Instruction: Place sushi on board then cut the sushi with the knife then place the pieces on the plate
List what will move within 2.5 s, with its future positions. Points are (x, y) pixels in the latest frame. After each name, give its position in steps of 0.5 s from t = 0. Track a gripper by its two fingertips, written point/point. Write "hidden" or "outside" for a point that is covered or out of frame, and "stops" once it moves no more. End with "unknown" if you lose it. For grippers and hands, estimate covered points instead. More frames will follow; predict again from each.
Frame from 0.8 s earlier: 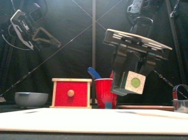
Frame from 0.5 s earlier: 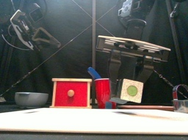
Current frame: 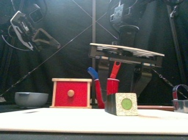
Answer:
left gripper: (60, 47)/(58, 48) (59, 48)/(58, 49) (58, 49)/(57, 50) (58, 50)/(57, 51) (58, 51)/(57, 52) (56, 53)/(55, 54)
right gripper: (105, 105)/(132, 105) (105, 70)/(125, 76) (107, 46)/(118, 51) (110, 49)/(113, 51) (113, 66)/(115, 65) (113, 73)/(114, 73)

